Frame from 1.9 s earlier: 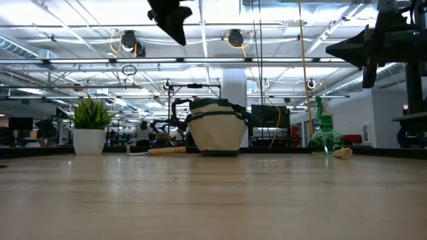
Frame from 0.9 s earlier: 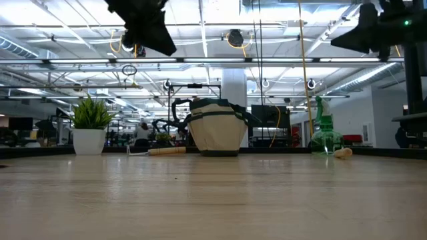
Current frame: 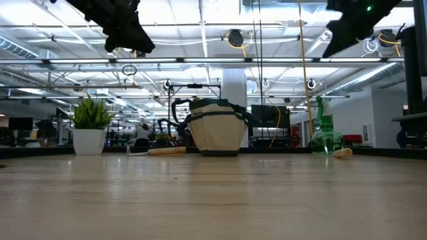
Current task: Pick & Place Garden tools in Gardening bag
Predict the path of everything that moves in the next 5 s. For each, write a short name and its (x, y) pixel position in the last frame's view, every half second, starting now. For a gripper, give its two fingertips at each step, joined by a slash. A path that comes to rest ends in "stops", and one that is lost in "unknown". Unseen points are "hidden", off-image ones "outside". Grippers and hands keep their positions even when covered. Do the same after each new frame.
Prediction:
robot's right gripper: (324, 56)/(324, 56) (325, 75)/(326, 75) (326, 87)/(325, 80) (329, 101)/(324, 92) (332, 107)/(324, 99) (332, 112)/(322, 104) (336, 113)/(326, 105) (337, 112)/(327, 104) (345, 110)/(334, 103) (343, 113)/(332, 106) (344, 105)/(334, 98)

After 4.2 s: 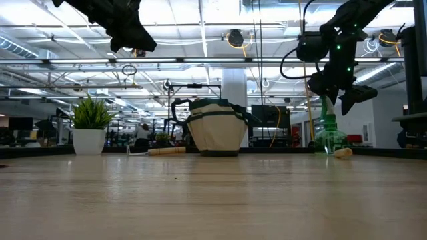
robot's left gripper: (155, 50)/(156, 46) (155, 49)/(157, 45) (155, 49)/(157, 45) (155, 49)/(157, 45) (155, 49)/(156, 45) (155, 49)/(156, 45) (156, 48)/(156, 44) (156, 48)/(156, 44) (156, 48)/(157, 44) (157, 46)/(158, 42) (160, 42)/(161, 37)
robot's right gripper: (343, 112)/(332, 105) (341, 111)/(331, 104) (345, 104)/(335, 98) (339, 104)/(329, 98) (344, 106)/(331, 101) (344, 112)/(330, 108) (341, 113)/(328, 108) (344, 119)/(336, 116) (339, 116)/(336, 115) (353, 106)/(349, 104) (347, 93)/(339, 85)

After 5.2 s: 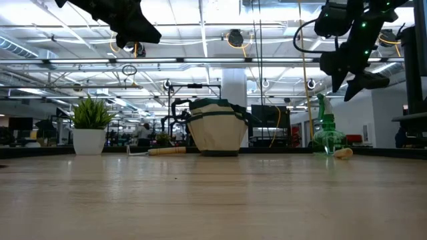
green spray bottle: (328, 131) (328, 131) (328, 131) (329, 131) (328, 131) (327, 130) (326, 130) (321, 126) (293, 97) (260, 57) (241, 56)
robot's left gripper: (160, 42)/(161, 37) (160, 42)/(161, 38) (160, 42)/(161, 38) (160, 42)/(161, 37) (160, 41)/(161, 36) (160, 41)/(161, 36) (160, 41)/(161, 36) (160, 40)/(161, 35) (164, 33)/(165, 28) stops
robot's right gripper: (344, 98)/(334, 89) (332, 104)/(322, 94) (330, 107)/(320, 98) (330, 114)/(320, 105) (331, 116)/(321, 108) (328, 114)/(323, 110) (325, 112)/(323, 111) (322, 108)/(320, 106) (297, 81)/(295, 80) (270, 26)/(270, 25) (244, 48)/(244, 47)

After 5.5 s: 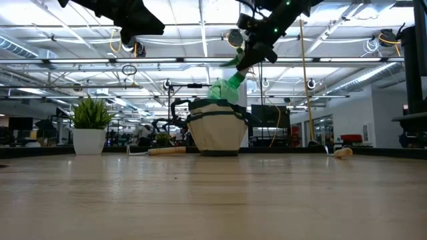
green spray bottle: (230, 81) (234, 86) (230, 105) (230, 105) (231, 105) (231, 105) (231, 106) (232, 107) (229, 103) (223, 108) (223, 105)
robot's left gripper: (164, 33)/(165, 28) (164, 33)/(165, 28) (164, 33)/(165, 28) (166, 28)/(166, 22) (166, 26)/(167, 21) (166, 26)/(166, 21) (166, 26)/(166, 21) (166, 25)/(166, 20) (166, 25)/(166, 20) (166, 24)/(166, 19) (167, 20)/(166, 15)
robot's right gripper: (238, 67)/(238, 66) (241, 72)/(240, 71) (238, 93)/(237, 92) (237, 89)/(237, 87) (240, 96)/(239, 95) (233, 90)/(231, 86) (228, 88)/(227, 85) (227, 92)/(227, 91) (226, 91)/(225, 90) (223, 99)/(222, 98) (223, 94)/(222, 93)

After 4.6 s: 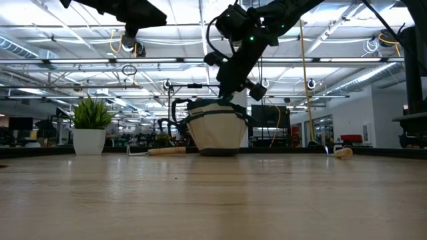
robot's left gripper: (167, 23)/(166, 18) (166, 20)/(166, 15) (167, 20)/(166, 15) (167, 20)/(165, 15) (167, 20)/(165, 15) (167, 20)/(166, 15) (167, 20)/(166, 15) (166, 21)/(165, 15) (164, 26)/(163, 21) (162, 34)/(162, 30) (158, 44)/(159, 40)
robot's right gripper: (223, 97)/(222, 96) (223, 94)/(222, 93) (226, 96)/(224, 95) (225, 99)/(222, 98) (217, 92)/(212, 87) (212, 88)/(207, 82) (206, 79)/(202, 73) (211, 63)/(208, 57) (249, 38)/(249, 36) (282, 41)/(283, 40) (302, 54)/(304, 54)

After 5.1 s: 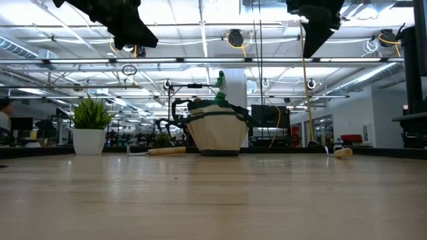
wooden-handled garden tool: (340, 153) (340, 153) (340, 153) (340, 153) (340, 153) (339, 153) (336, 153) (333, 153) (331, 153) (331, 153) (336, 153)
robot's left gripper: (157, 47)/(157, 43) (153, 52)/(154, 49) (153, 54)/(154, 51) (152, 56)/(153, 54) (149, 44)/(149, 40) (130, 28)/(130, 23) (124, 43)/(124, 38) stops
robot's right gripper: (305, 56)/(307, 56) (315, 64)/(320, 64) (332, 104)/(345, 102) (335, 129)/(351, 129) (333, 133)/(349, 133) (330, 133)/(346, 134) (337, 144)/(354, 146) (343, 149)/(360, 150) (319, 140)/(335, 144) (321, 147)/(337, 151) (328, 158)/(341, 160)

